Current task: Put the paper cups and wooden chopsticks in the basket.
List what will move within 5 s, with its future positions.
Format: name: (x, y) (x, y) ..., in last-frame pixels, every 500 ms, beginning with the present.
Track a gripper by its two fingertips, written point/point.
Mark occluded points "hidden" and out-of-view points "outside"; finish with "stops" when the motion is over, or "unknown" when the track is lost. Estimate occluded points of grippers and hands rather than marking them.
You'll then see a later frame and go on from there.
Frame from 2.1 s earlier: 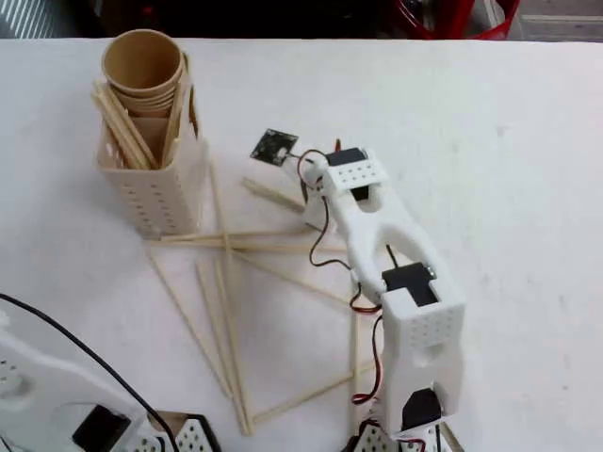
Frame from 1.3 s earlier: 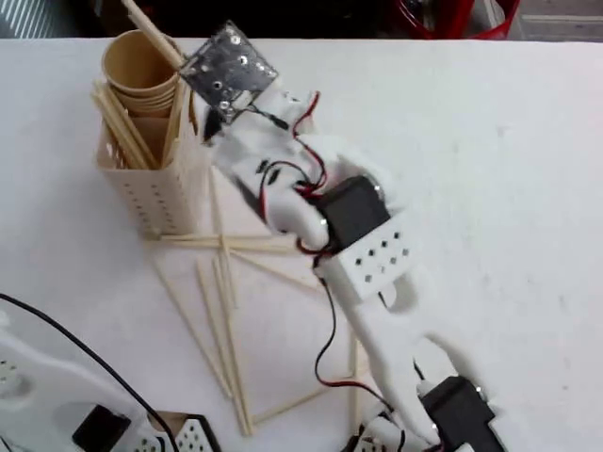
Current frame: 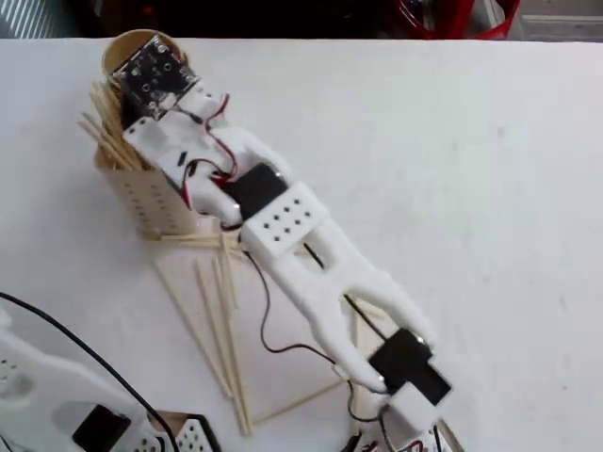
wooden chopstick: (268, 247) (268, 247) (268, 247) (268, 246) (268, 247) (283, 247) (334, 223) (338, 205) (329, 202) stops
wooden chopstick: (307, 285) (307, 285) (307, 285) (307, 265) (307, 261) (311, 258) (339, 224) (331, 189) (361, 205) (369, 211) (369, 211)
wooden chopstick: (224, 234) (224, 234) (224, 234) (224, 234) (224, 234) (227, 233) (238, 232) (246, 231) stops
wooden chopstick: (355, 375) (355, 375) (355, 375) (355, 375) (355, 375) (346, 374) (341, 373) stops
wooden chopstick: (229, 246) (229, 246) (229, 246) (229, 246) (229, 246) (233, 253) stops
right gripper: (124, 118)/(151, 102) (198, 195)/(215, 170) (271, 272)/(278, 239) (286, 271)/(290, 243) (286, 267)/(289, 242) (299, 260)/(302, 249) (347, 237)/(354, 228) (341, 211)/(353, 200) (348, 205)/(370, 193) (367, 211)/(389, 200) (374, 209)/(396, 198)

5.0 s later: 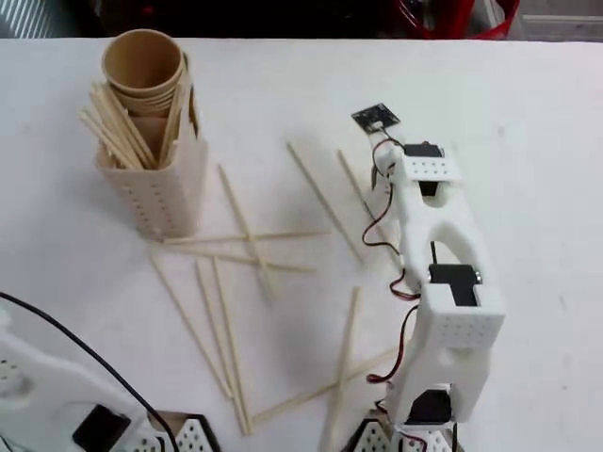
wooden chopstick: (369, 211) (369, 211) (369, 211) (356, 206) (344, 200) (331, 195) (332, 197) (333, 198) (333, 202) stops
right gripper: (374, 209)/(396, 198) (355, 221)/(379, 209) (370, 217)/(390, 205) (353, 211)/(372, 201) (336, 206)/(355, 196) (319, 201)/(337, 191) (320, 192)/(340, 182) (319, 188)/(342, 178) (314, 205)/(338, 193) (316, 221)/(341, 207) (328, 234)/(354, 220)

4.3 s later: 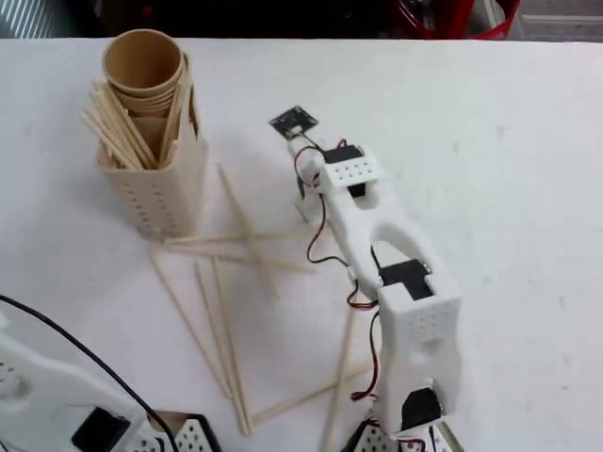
wooden chopstick: (341, 373) (341, 373) (341, 373) (341, 373) (343, 373) (352, 368) (377, 317) (381, 221) (320, 105) (234, 50) (162, 89)
right gripper: (311, 216)/(335, 202) (323, 229)/(348, 215) (336, 242)/(362, 228) (344, 274)/(371, 260) (347, 302)/(372, 291) (357, 298)/(372, 292) (378, 245)/(388, 242) (381, 156)/(390, 154) (331, 59)/(342, 56) (251, 9)/(262, 5) (179, 29)/(195, 22)

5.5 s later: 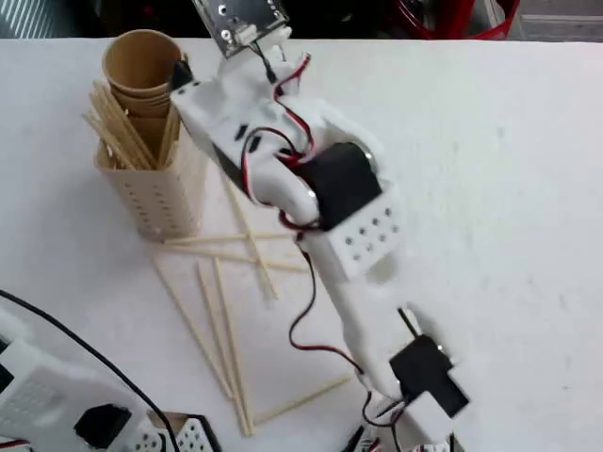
wooden chopstick: (248, 231) (248, 231) (248, 231) (248, 231) (248, 231) hidden (240, 167) (267, 183) (285, 194) stops
wooden chopstick: (234, 345) (234, 345) (234, 345) (234, 345) (231, 344) (225, 301) hidden hidden (132, 104) (160, 109) (179, 113)
wooden chopstick: (221, 347) (221, 347) (221, 347) (222, 348) (224, 348) (222, 326) (224, 312) stops
wooden chopstick: (190, 325) (190, 325) (190, 325) (190, 325) (187, 326) (177, 329) stops
wooden chopstick: (234, 258) (234, 258) (234, 258) (234, 258) (234, 257) (238, 247) (240, 241) stops
left gripper: outside (33, 252)/(66, 258) (166, 283)/(201, 298) (199, 286)/(232, 300) (216, 291)/(236, 301) (243, 251)/(252, 256) (234, 172)/(243, 176) (145, 86)/(156, 89) (103, 52)/(116, 54) (92, 80)/(121, 84) (142, 186)/(179, 200)
right gripper: (179, 68)/(215, 55) (300, 179)/(330, 162) (378, 301)/(403, 289) (391, 343)/(415, 332) stops

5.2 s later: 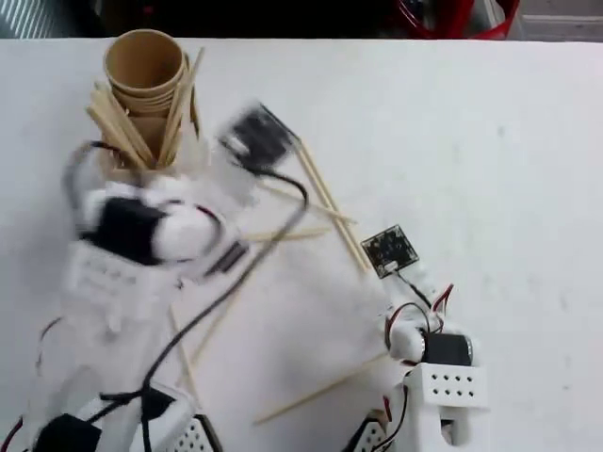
wooden chopstick: (224, 312) (224, 312) (223, 312) (210, 292) (170, 195) (129, 97) (118, 78) (127, 112) (136, 145) (138, 152) (138, 152)
wooden chopstick: (175, 330) (175, 330) (174, 330) (168, 329) (158, 328) (148, 326) stops
left gripper: (184, 245)/(219, 264) (196, 307)/(229, 326) (198, 312)/(225, 328) (202, 291)/(213, 298) (165, 200)/(176, 203) (128, 108)/(139, 109) (89, 95)/(100, 95) (48, 133)/(59, 136) (8, 171)/(18, 177) (0, 186)/(11, 192) (0, 182)/(8, 187)
right gripper: (391, 345)/(415, 333) (391, 345)/(415, 333) (391, 345)/(415, 333) (391, 345)/(415, 333) (391, 345)/(415, 333) (391, 345)/(415, 333) (390, 337)/(414, 325) (389, 324)/(412, 312) (388, 311)/(410, 298) (332, 243)/(355, 226) (318, 217)/(337, 201)

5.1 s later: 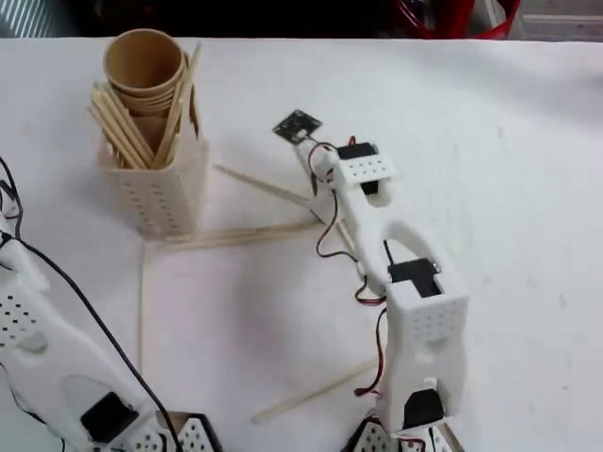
wooden chopstick: (329, 207) (332, 204) hidden hidden hidden (332, 204) (332, 204) hidden hidden (313, 215) (313, 215)
wooden chopstick: (334, 203) (335, 202) hidden hidden hidden (335, 202) (335, 202) hidden hidden (317, 212) (317, 212)
wooden chopstick: (285, 194) (288, 175) (269, 128) (251, 81) (235, 143) (318, 173) (319, 230) hidden hidden (323, 220) (327, 184)
wooden chopstick: (178, 111) (178, 111) (178, 111) (178, 111) (178, 111) (175, 122) stops
right gripper: (318, 215)/(335, 200) (319, 196)/(326, 188) (288, 147)/(296, 140) (256, 98)/(267, 92) (278, 184)/(286, 177) (351, 233)/(360, 228) (346, 283)/(355, 278) (311, 252)/(322, 245) (305, 220)/(318, 211) (310, 216)/(320, 208) (320, 185)/(330, 179)

